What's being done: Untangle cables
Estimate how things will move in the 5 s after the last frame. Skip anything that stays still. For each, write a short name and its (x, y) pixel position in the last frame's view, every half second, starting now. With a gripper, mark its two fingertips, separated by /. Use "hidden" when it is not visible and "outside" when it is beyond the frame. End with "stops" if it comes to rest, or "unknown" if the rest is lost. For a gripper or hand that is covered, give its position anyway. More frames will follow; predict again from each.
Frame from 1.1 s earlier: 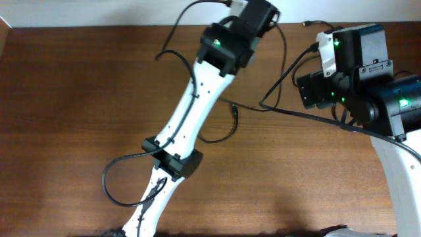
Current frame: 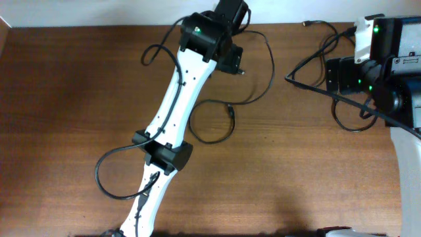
robot's left gripper: (195, 54)/(228, 64) (202, 66)/(234, 76) (201, 70)/(232, 81) (178, 37)/(215, 50) (165, 29)/(202, 42) (164, 29)/(202, 42) (156, 4)/(202, 10) (30, 76)/(89, 58) (93, 143)/(126, 126) (92, 152)/(118, 135) (101, 154)/(130, 140)

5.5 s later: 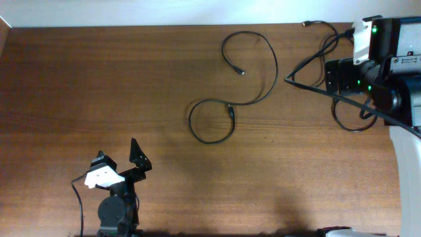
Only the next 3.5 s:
robot's right gripper: (331, 70)/(377, 63) (331, 60)/(378, 53) (322, 100)/(365, 97) (316, 143)/(354, 145) (307, 148)/(342, 148) stops

